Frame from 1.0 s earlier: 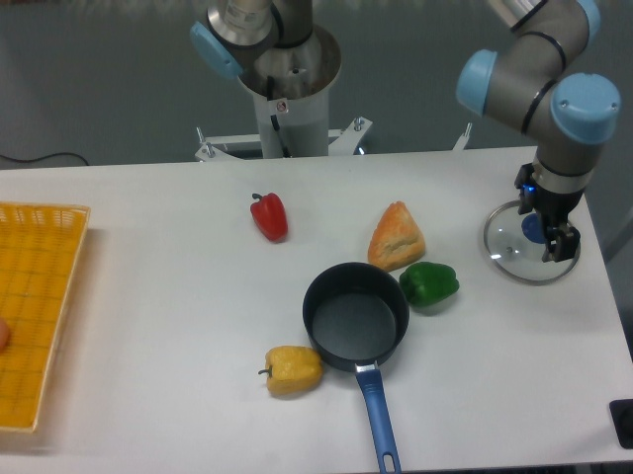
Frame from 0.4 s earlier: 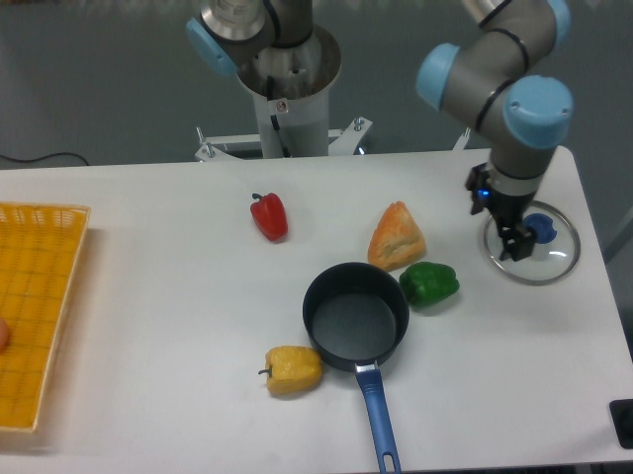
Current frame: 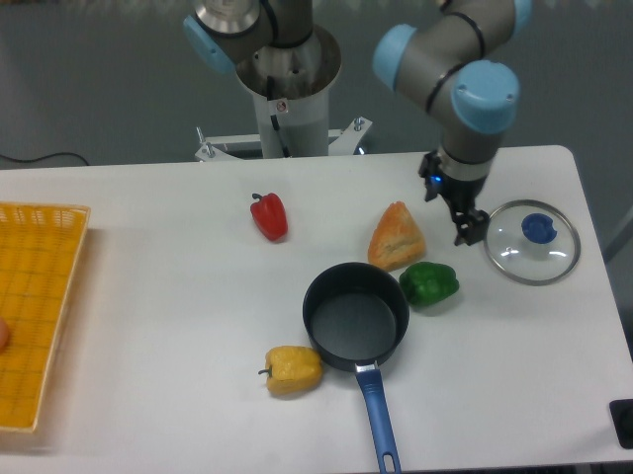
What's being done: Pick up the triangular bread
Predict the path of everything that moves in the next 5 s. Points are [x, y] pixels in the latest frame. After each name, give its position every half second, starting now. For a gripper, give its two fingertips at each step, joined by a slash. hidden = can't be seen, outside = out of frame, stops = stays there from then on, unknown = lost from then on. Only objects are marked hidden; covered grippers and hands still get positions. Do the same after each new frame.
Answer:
gripper: [459, 241]/[428, 202] [416, 236]/[385, 198] [404, 236]/[370, 201] [414, 249]/[385, 212] [406, 259]/[379, 222] [403, 255]/[379, 217] [403, 254]/[381, 215] [401, 252]/[383, 219] [403, 248]/[389, 220] [406, 239]/[402, 232] [408, 231]/[407, 228]

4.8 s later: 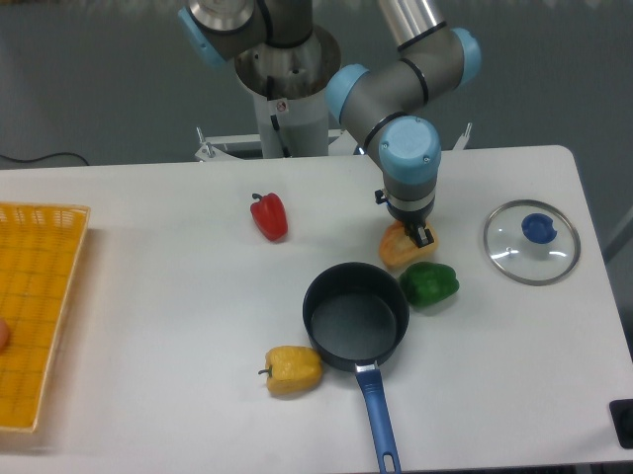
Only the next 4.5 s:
triangular bread: [408, 240] [412, 230] [416, 222] [416, 222] [407, 233] [398, 244] [389, 253] [380, 267] [373, 278] [369, 283]
gripper: [407, 233]/[405, 230] [411, 223]/[410, 220] [418, 212]/[416, 209] [418, 211]/[416, 208] [413, 219]/[411, 216] [403, 234]/[400, 231] [395, 242]/[389, 235] [385, 253]/[378, 246] [382, 266]/[374, 260] [373, 272]/[364, 265]

